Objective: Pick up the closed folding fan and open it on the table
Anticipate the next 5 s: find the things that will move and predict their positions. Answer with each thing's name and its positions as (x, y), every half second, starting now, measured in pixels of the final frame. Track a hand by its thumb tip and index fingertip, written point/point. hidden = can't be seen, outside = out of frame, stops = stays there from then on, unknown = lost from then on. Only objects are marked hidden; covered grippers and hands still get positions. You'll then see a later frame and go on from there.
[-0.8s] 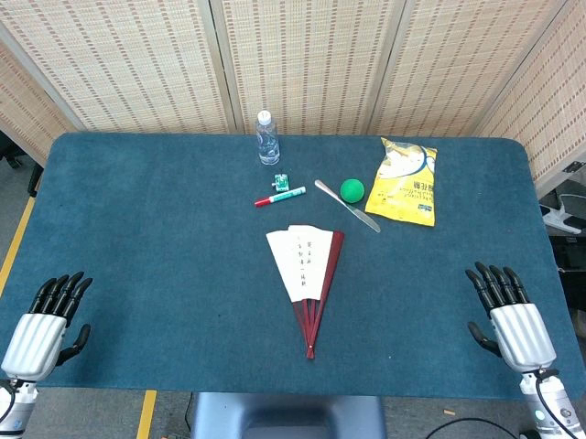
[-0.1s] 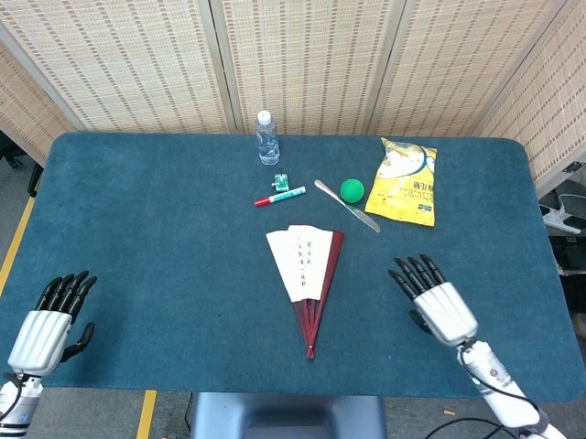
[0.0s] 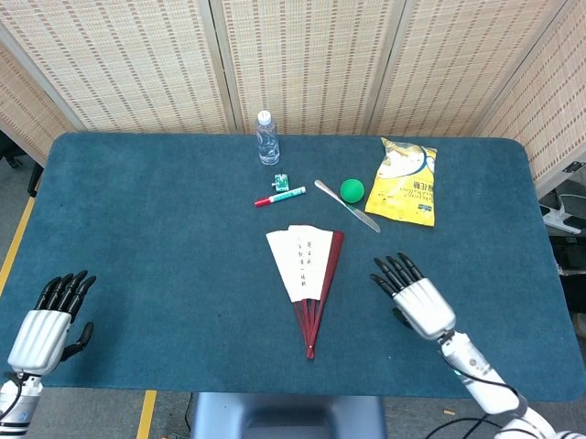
white folding fan with red ribs: (306, 273) (306, 273) (306, 273) (305, 273) (300, 273) (267, 254) (247, 247) (241, 252) (235, 257) stops
left robot hand: (91, 324)/(94, 277) (91, 323)/(96, 276) (90, 322)/(94, 276) (89, 322)/(93, 276) (97, 320)/(103, 274) (146, 312)/(157, 266) (192, 295)/(203, 245) (202, 284)/(213, 241) (212, 273)/(217, 237) (214, 265)/(202, 238) (202, 253)/(200, 239)
right robot hand: (396, 310)/(372, 275) (333, 289)/(321, 265) (312, 282)/(301, 257) (306, 279)/(297, 258) (299, 273)/(288, 251) (267, 246)/(256, 223) (247, 231)/(237, 214) (242, 235)/(232, 219) (238, 239)/(228, 222) (239, 237)/(228, 220) (246, 232)/(235, 216)

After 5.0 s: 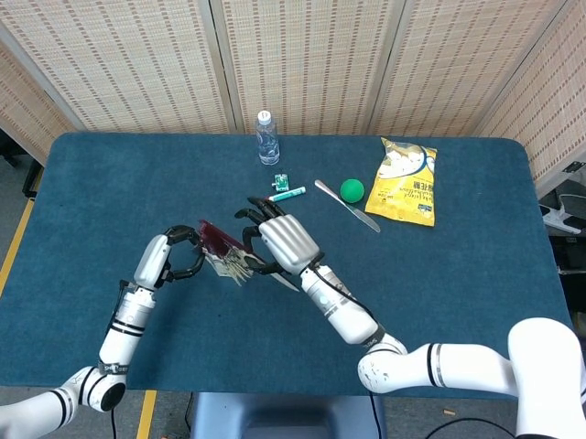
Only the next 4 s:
white folding fan with red ribs: (236, 254) (240, 244) (245, 237) (229, 229) (233, 248) (246, 268) (265, 282) (274, 289) (274, 289)
left robot hand: (202, 253)/(200, 239) (172, 241)/(170, 232) (151, 234)/(149, 225) (127, 218)/(125, 209) (136, 241)/(140, 213) (132, 265)/(135, 223) (125, 286)/(128, 241) (125, 295)/(128, 251) (105, 314)/(109, 266)
right robot hand: (246, 232)/(235, 216) (278, 220)/(271, 201) (293, 212)/(283, 191) (295, 217)/(283, 193) (307, 249)/(295, 224) (317, 283)/(301, 260) (340, 308)/(317, 279) (383, 329)/(356, 286) (460, 326)/(472, 264)

